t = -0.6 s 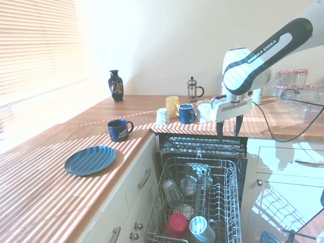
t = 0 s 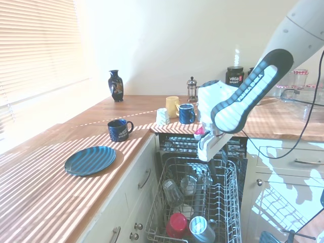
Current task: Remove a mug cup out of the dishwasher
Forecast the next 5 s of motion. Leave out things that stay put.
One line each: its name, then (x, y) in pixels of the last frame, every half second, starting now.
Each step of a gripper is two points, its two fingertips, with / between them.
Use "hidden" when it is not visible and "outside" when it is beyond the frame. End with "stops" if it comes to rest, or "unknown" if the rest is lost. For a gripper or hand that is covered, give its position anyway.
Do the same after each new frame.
light blue mug: (203, 230) (203, 231) (203, 231) (203, 231) (202, 232) (201, 232) (200, 232) (198, 231) (193, 223) (187, 199) (188, 160)
gripper: (226, 159)/(215, 169) (205, 187)/(201, 204) (211, 206)/(212, 224) (211, 215)/(215, 231) (209, 220)/(213, 237) (209, 220)/(213, 235) (210, 223)/(212, 230) (210, 228)/(211, 230) (205, 222)/(205, 223) (198, 201)/(198, 201) (194, 166)/(194, 166)

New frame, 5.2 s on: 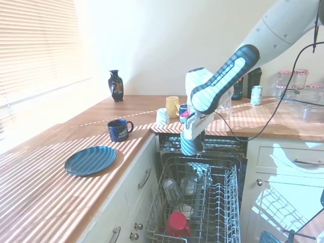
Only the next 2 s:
light blue mug: (192, 143) (209, 124) (208, 120) stops
gripper: (199, 151)/(199, 151) (216, 131)/(216, 131) (216, 126)/(216, 126) (214, 126)/(214, 127) (213, 126)/(213, 126)

